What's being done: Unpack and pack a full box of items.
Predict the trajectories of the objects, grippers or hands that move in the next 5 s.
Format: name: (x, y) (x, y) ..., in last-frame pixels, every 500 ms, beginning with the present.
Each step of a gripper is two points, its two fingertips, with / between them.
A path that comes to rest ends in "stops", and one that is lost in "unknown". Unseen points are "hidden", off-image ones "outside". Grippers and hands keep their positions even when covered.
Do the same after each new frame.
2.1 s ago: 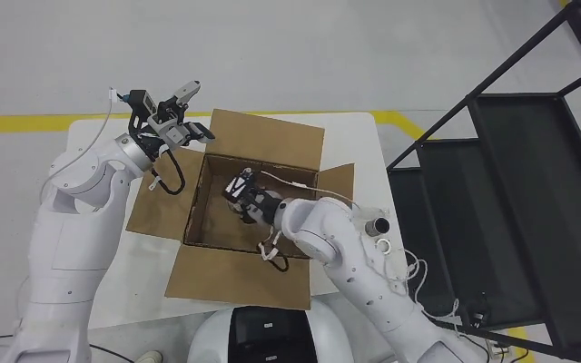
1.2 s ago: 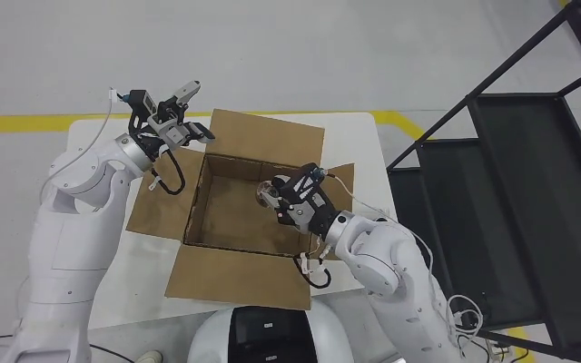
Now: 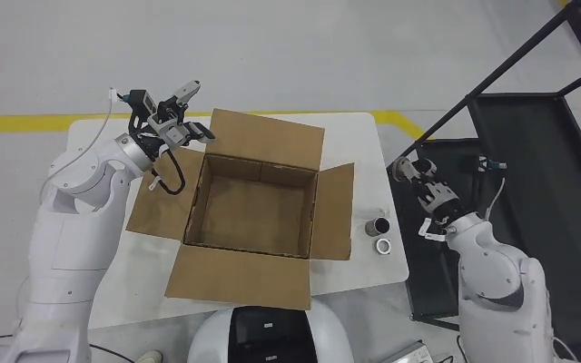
open cardboard box: (250, 208) (250, 208) (250, 208) (250, 208) (251, 209) (251, 210) (251, 210) (251, 210) (251, 210) (251, 210) (236, 201)
round metal flange: (401, 170) (381, 214) (369, 236) (363, 241) (358, 246) stops
hollow metal cylinder: (377, 227) (377, 227) (377, 227) (377, 227) (379, 227) (389, 230) stops
robot's left gripper: (213, 129)/(195, 82) (213, 129)/(195, 82) (213, 129)/(195, 82) (213, 129)/(195, 82) (213, 129)/(195, 82) (213, 129)/(195, 82) (213, 129)/(195, 82) (213, 129)/(195, 82) (225, 155)/(230, 114) (223, 176)/(243, 142) (201, 168)/(225, 135)
robot's right gripper: (404, 162)/(409, 163) (382, 218)/(387, 218) (363, 241)/(369, 239) (351, 246)/(356, 244) (343, 246)/(360, 238) (341, 250)/(378, 226) (343, 261)/(382, 227) (343, 261)/(383, 227) (361, 251)/(403, 223) (393, 242)/(436, 220) (386, 241)/(427, 216)

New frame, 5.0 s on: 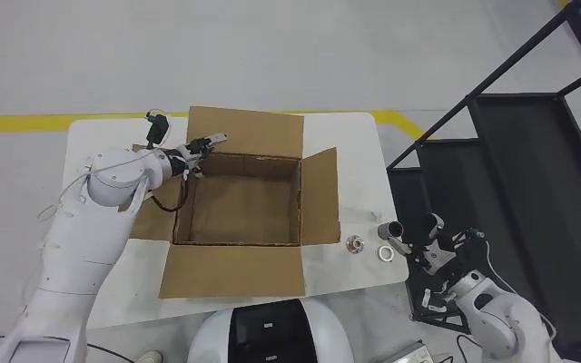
round metal flange: (355, 244) (355, 244) (355, 244) (355, 244) (355, 244) (354, 244) (357, 244) (368, 239) (356, 235) (344, 236) (310, 221)
robot's left gripper: (201, 168)/(225, 135) (204, 133)/(171, 84) stops
robot's right gripper: (386, 241)/(427, 216) (342, 267)/(379, 229) (331, 269)/(366, 232) (332, 270)/(366, 235) (337, 260)/(367, 235) (345, 250)/(366, 236) (351, 244)/(357, 240) (368, 243)/(374, 238) (350, 244)/(355, 234) (342, 242)/(349, 232) (317, 227)/(323, 217)

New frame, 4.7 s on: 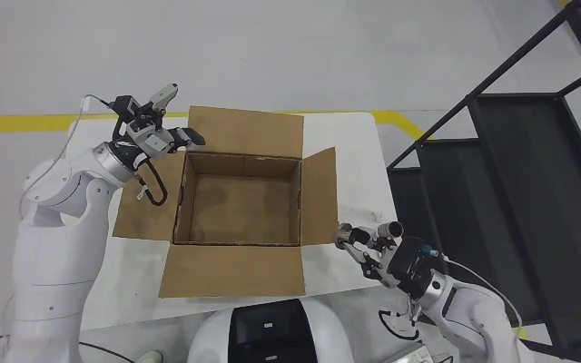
round metal flange: (344, 236) (288, 211) (267, 213) (269, 230) (269, 235) stops
robot's right gripper: (343, 241)/(349, 232) (288, 219)/(293, 208) (262, 221)/(274, 201) (278, 213)/(321, 153) (356, 220)/(401, 190) (354, 259)/(394, 234) (370, 252)/(407, 241) (387, 250)/(402, 248) (385, 248)/(397, 247) (395, 242)/(398, 241) (411, 239)/(411, 239)

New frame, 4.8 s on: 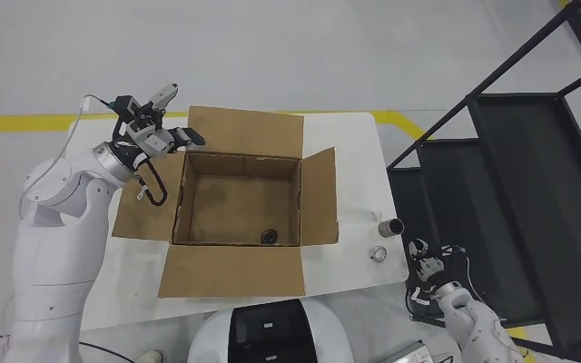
silver-white ring: (378, 253) (374, 262) stops
robot's right gripper: (409, 241)/(409, 241) (400, 241)/(420, 234) (395, 248)/(430, 235) (389, 254)/(424, 237) (378, 266)/(409, 245) (375, 265)/(398, 248) (361, 290)/(391, 256) (362, 284)/(391, 253) (367, 272)/(384, 256) (374, 263)/(375, 262) (376, 260)/(377, 259)

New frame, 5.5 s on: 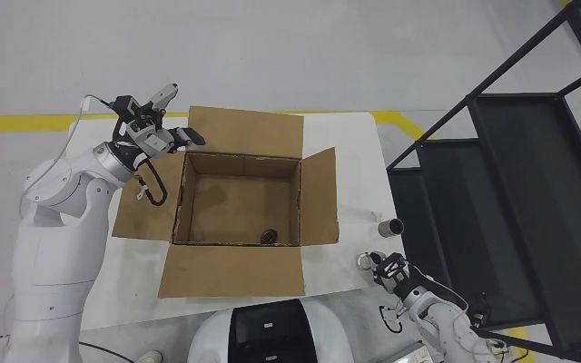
open cardboard box: (236, 201) (236, 201) (236, 201) (236, 201) (236, 201) (236, 201) (236, 201) (236, 201) (231, 198) (225, 196) (224, 196)
round metal flange: (269, 237) (269, 237) (269, 237) (269, 237) (269, 237) (269, 237) (269, 237) (269, 237) (263, 235) (254, 234) (251, 234)
silver-white ring: (364, 261) (364, 261) (364, 261) (366, 266) (364, 262) (363, 260) (355, 238) (327, 217) (282, 220) (266, 228) (266, 231)
robot's right gripper: (366, 256)/(370, 254) (365, 259)/(372, 253) (362, 257)/(370, 251) (368, 259)/(369, 259) (364, 255)/(365, 254) (365, 253)/(365, 252) (365, 234)/(365, 234) (329, 209)/(329, 208) (287, 208)/(289, 206) (278, 235)/(314, 182) (355, 221)/(399, 188)

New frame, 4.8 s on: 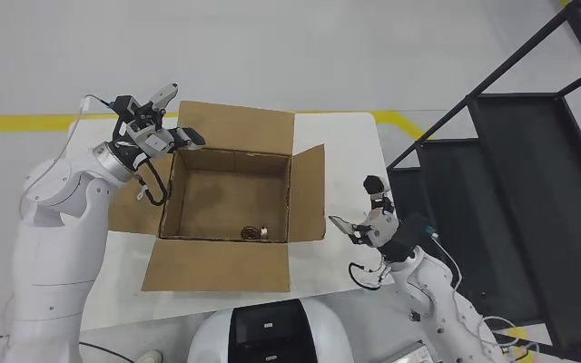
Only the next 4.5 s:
round metal flange: (250, 233) (253, 234) (253, 234) (253, 234) (253, 234) (253, 234) (253, 234) (253, 234) (253, 234) (253, 206)
hollow metal cylinder: hidden (390, 228) (390, 228) (391, 226) (376, 216) (351, 200) (342, 198) (306, 200) (252, 217) (227, 212)
robot's right gripper: (328, 220)/(371, 175) (380, 227)/(424, 207) (375, 232)/(416, 221) (372, 226)/(406, 219) (375, 206)/(391, 200) (334, 202)/(353, 185) (330, 202)/(349, 184) (274, 205)/(289, 181) (234, 230)/(247, 196) (210, 248)/(235, 172)

